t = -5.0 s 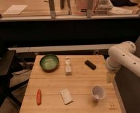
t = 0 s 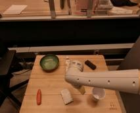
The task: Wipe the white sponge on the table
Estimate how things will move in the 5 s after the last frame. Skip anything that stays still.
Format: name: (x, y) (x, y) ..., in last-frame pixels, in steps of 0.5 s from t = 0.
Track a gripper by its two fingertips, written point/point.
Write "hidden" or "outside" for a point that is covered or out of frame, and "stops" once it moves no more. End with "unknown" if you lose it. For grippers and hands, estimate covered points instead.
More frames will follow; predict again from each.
robot's right gripper: (82, 93)/(70, 81) (82, 95)/(69, 85) (80, 97)/(68, 87) (79, 97)/(67, 87) (78, 97)/(65, 88) (74, 96)/(65, 89) (70, 90)/(69, 89) (67, 90)/(66, 89) (64, 88)/(64, 88) (67, 88)/(66, 87) (64, 87)/(63, 86)

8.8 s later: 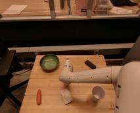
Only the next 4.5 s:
white sponge: (67, 97) (67, 97) (67, 97) (67, 97) (67, 97) (67, 97) (67, 97) (66, 96) (65, 95) (63, 92)
robot's right gripper: (65, 83)/(65, 83) (66, 83)/(66, 83) (67, 85)/(63, 82) (72, 90)/(61, 80) (72, 94)/(59, 85) (70, 99)/(57, 91) (67, 98)/(60, 93) (65, 95)/(63, 95) (65, 94)/(63, 93) (63, 92)/(62, 91)

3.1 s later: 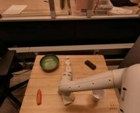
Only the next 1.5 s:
white sponge: (67, 97) (65, 96) (64, 94) (63, 92)
robot's right gripper: (67, 97)/(61, 94) (65, 95)/(63, 95) (65, 92)/(63, 92) (63, 92)/(61, 91)

